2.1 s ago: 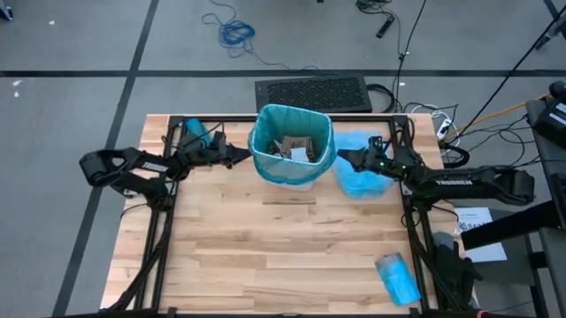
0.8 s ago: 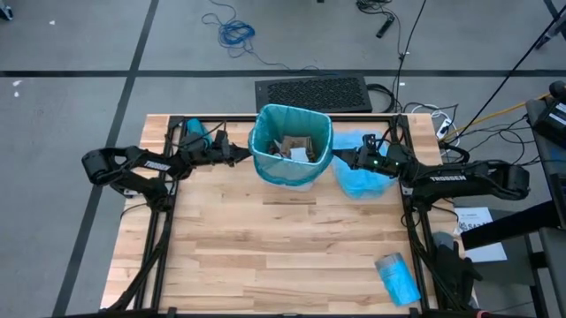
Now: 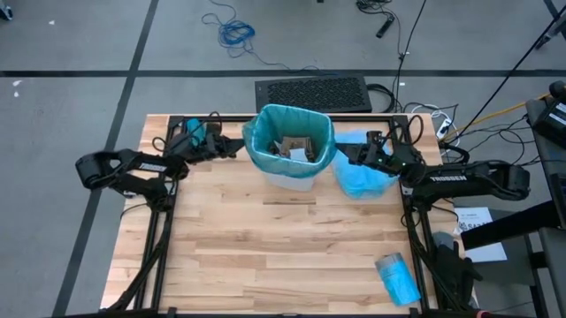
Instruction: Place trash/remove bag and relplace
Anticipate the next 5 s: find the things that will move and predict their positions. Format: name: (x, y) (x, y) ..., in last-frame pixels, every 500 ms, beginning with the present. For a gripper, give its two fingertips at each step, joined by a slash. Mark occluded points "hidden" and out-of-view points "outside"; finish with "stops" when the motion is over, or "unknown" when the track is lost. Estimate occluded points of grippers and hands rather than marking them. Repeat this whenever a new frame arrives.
robot's left gripper: (249, 141)/(249, 141) (241, 133)/(241, 133) (246, 124)/(246, 124) (251, 129)/(251, 129) (255, 135)/(255, 135) (251, 133)/(249, 131) (247, 131)/(245, 130) (248, 137)/(248, 136) (254, 135)/(253, 134) (246, 124)/(246, 124) (250, 108)/(250, 108)
robot's right gripper: (335, 143)/(335, 143) (338, 136)/(338, 136) (332, 132)/(332, 132) (330, 131)/(330, 131) (330, 130)/(330, 130) (330, 130)/(330, 130) (330, 128)/(330, 128) (330, 127)/(330, 127) (329, 126)/(329, 126) (329, 126)/(329, 126) (323, 117)/(322, 117)

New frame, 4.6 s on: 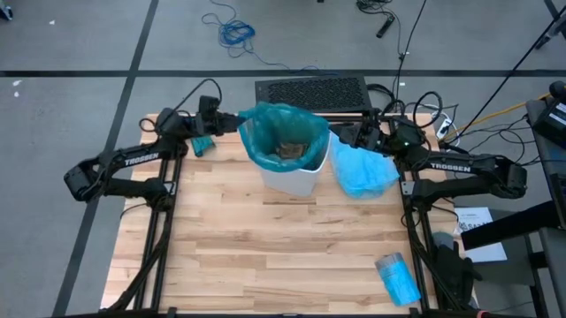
teal trash bag with trash: (285, 140) (287, 144) (290, 149) (293, 154) (293, 157) (292, 158) (291, 159) (289, 160) (288, 161) (287, 161) (288, 156)
robot's left gripper: (245, 120)/(245, 120) (254, 109)/(254, 109) (262, 105)/(262, 105) (269, 131)/(267, 132) (260, 134)/(254, 135) (264, 134)/(261, 135) (265, 137)/(263, 139) (265, 141)/(263, 144) (263, 145)/(261, 147) (256, 149)/(255, 152) (262, 124)/(261, 128)
robot's right gripper: (329, 125)/(329, 125) (318, 116)/(318, 116) (308, 106)/(308, 106) (305, 111)/(304, 110) (321, 111)/(318, 108) (335, 131)/(334, 127) (333, 140)/(333, 137) (338, 141)/(335, 141) stops

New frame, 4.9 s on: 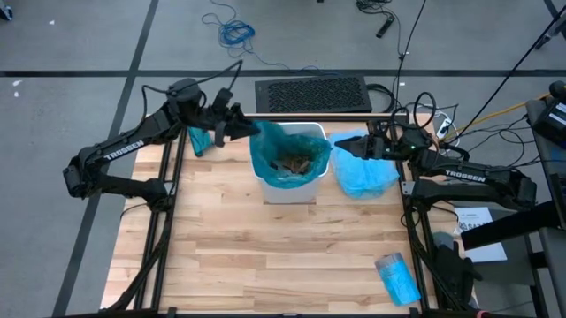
robot's left gripper: (262, 128)/(260, 132) (268, 107)/(268, 111) (271, 94)/(270, 98) (269, 127)/(267, 129) (263, 122)/(261, 124) (242, 119)/(242, 121) (244, 127)/(244, 130) (244, 130)/(245, 133) stops
robot's right gripper: (337, 143)/(335, 143) (339, 141)/(336, 141) (346, 133)/(341, 133) (344, 135)/(340, 134) (341, 140)/(338, 139) (337, 148)/(334, 147) (332, 148)/(330, 149) (326, 142)/(324, 142) (328, 145)/(328, 145) (325, 149)/(325, 149) (322, 152)/(322, 152)

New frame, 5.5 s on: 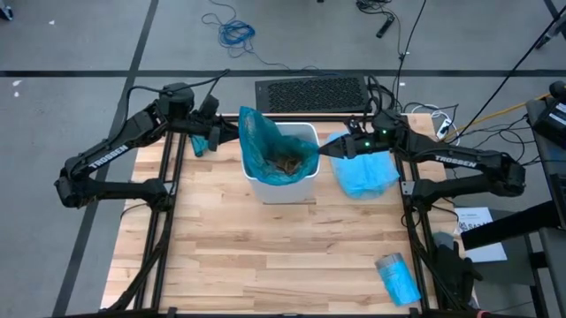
teal trash bag with trash: (276, 153) (274, 149) (271, 143) (270, 143) (270, 147) (270, 147) (270, 147) (270, 145) (270, 130) (272, 111) (265, 100)
robot's left gripper: (243, 131)/(244, 135) (244, 130)/(245, 134) (244, 128)/(245, 131) (247, 120)/(247, 123) (235, 136)/(237, 139) (223, 129)/(224, 131) (229, 127)/(231, 130) (242, 118)/(243, 120) (233, 98)/(233, 98) (222, 70)/(222, 70) (215, 43)/(215, 43)
robot's right gripper: (316, 151)/(316, 151) (314, 134)/(314, 134) (307, 117)/(307, 117) (303, 120)/(303, 120) (305, 126)/(305, 126) (305, 126)/(305, 126) (305, 125)/(305, 125) (305, 125)/(305, 125) (308, 112)/(308, 112) (320, 83)/(320, 83) (324, 66)/(324, 66)

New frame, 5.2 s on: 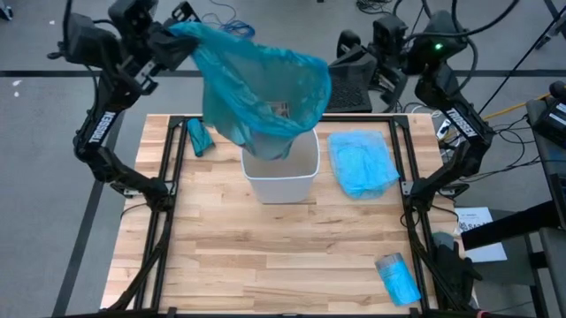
teal trash bag with trash: (262, 95) (264, 113) (267, 164) (271, 204) (280, 228) (282, 243) (279, 243) (277, 241) stops
white plastic bin: (280, 162) (280, 162) (280, 162) (280, 162) (280, 162) (280, 162) (280, 162) (280, 162) (277, 159) (269, 154) (262, 146)
robot's left gripper: (199, 38)/(199, 38) (187, 58)/(187, 58) (210, 129)/(210, 129) (232, 190)/(232, 190) (271, 224)/(271, 224) (276, 235)/(276, 235) (272, 227)/(272, 227) (260, 228)/(260, 228) (254, 223)/(254, 223) stops
robot's right gripper: (330, 69)/(330, 69) (336, 78)/(336, 78) (326, 139)/(326, 139) (314, 179)/(314, 179) (307, 225)/(307, 225) (313, 228)/(313, 228) (308, 214)/(308, 214) (304, 201)/(304, 198) (298, 202)/(298, 202) (289, 192)/(289, 192) (286, 173)/(286, 173)

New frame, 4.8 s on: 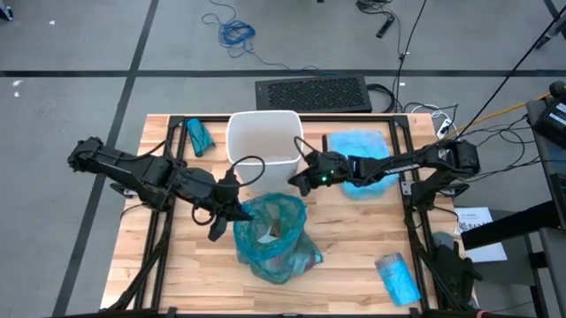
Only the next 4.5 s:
white plastic bin: (264, 150) (257, 140) (243, 133) stops
robot's right gripper: (288, 180)/(288, 180) (277, 169)/(277, 169) (264, 159)/(264, 159) (271, 173)/(271, 173) (300, 179)/(300, 179) (301, 198)/(301, 196) (301, 206)/(301, 205) (298, 197)/(298, 196) (298, 204)/(299, 204) (291, 212)/(291, 212)

